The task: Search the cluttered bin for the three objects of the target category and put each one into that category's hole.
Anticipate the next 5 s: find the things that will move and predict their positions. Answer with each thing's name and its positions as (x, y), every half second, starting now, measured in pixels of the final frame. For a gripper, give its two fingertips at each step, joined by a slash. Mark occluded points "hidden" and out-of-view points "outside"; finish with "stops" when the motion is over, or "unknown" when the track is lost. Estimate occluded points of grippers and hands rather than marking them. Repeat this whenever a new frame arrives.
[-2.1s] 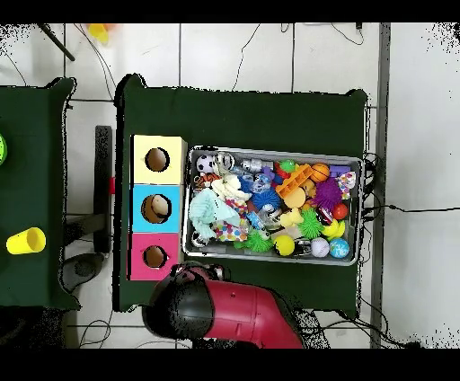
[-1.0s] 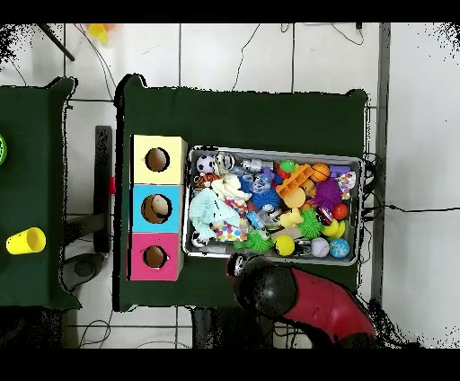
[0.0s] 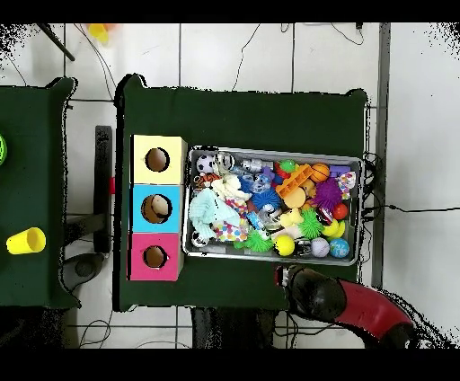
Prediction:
gripper: (283, 270)/(296, 271) (276, 268)/(289, 269) (290, 264)/(302, 265) (298, 262)/(310, 264) (298, 264)/(310, 266) (299, 261)/(313, 262) (293, 252)/(307, 253) (284, 245)/(298, 245) (283, 243)/(297, 243) (300, 232)/(314, 233) (302, 219)/(315, 220)

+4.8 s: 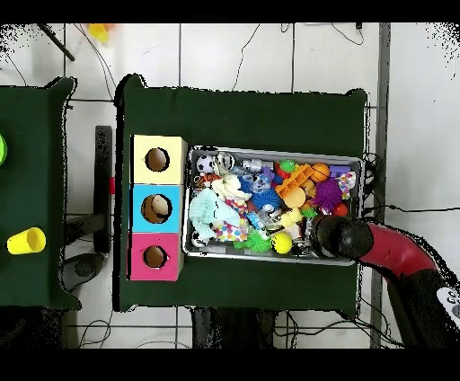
gripper: (304, 224)/(317, 225) (297, 216)/(310, 217) (296, 212)/(310, 212) (299, 206)/(313, 207) (290, 211)/(304, 211) (281, 217)/(294, 217) (289, 210)/(289, 210) (286, 206)/(292, 206) (282, 204)/(295, 205) (279, 205)/(289, 206) (284, 205)/(284, 205)

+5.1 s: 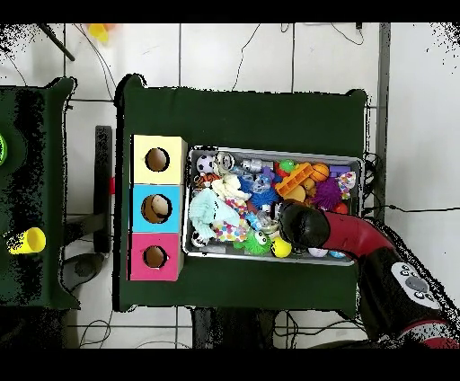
gripper: (283, 204)/(284, 204) (277, 204)/(290, 205) (277, 205)/(290, 205) (277, 203)/(289, 203) (283, 201)/(283, 201) (285, 203)/(285, 203) (292, 210)/(292, 210) (289, 206)/(289, 206) (279, 204)/(279, 204) (253, 207)/(253, 207) (231, 223)/(231, 223)

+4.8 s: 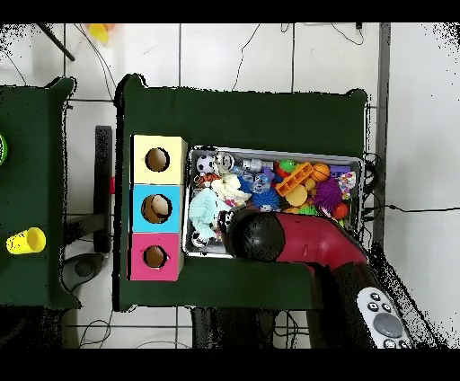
gripper: (241, 215)/(241, 215) (217, 232)/(217, 232) (198, 246)/(198, 246) (181, 251)/(181, 251) (172, 254)/(172, 254) (169, 255)/(169, 255) (164, 251)/(164, 251) (153, 256)/(153, 256) (140, 257)/(155, 257) (145, 256)/(160, 257) (147, 254)/(162, 255)

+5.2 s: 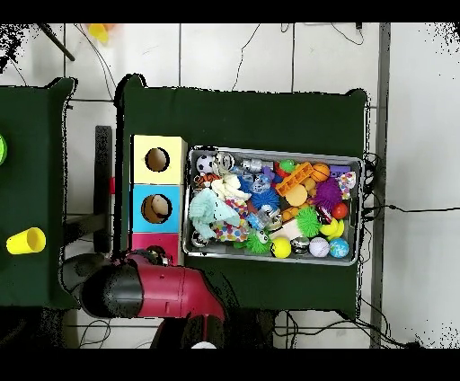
gripper: (148, 253)/(163, 254) (160, 247)/(176, 249) (176, 239)/(192, 243) (180, 233)/(196, 238) (181, 228)/(196, 232) (175, 229)/(191, 233) (157, 239)/(173, 241) (168, 242)/(168, 242) (173, 242)/(173, 242) (165, 251)/(165, 251) (164, 258)/(164, 258)

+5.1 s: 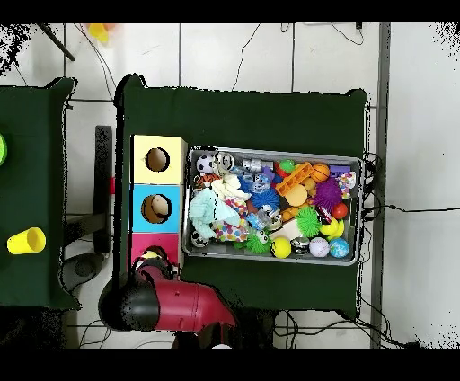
gripper: (164, 258)/(164, 258) (164, 259)/(164, 259) (163, 254)/(163, 254) (165, 252)/(165, 252) (164, 252)/(164, 252) (160, 252)/(160, 252) (152, 252)/(152, 252) (148, 256)/(148, 256) (143, 269)/(143, 269) (151, 264)/(151, 264) (166, 253)/(166, 253)

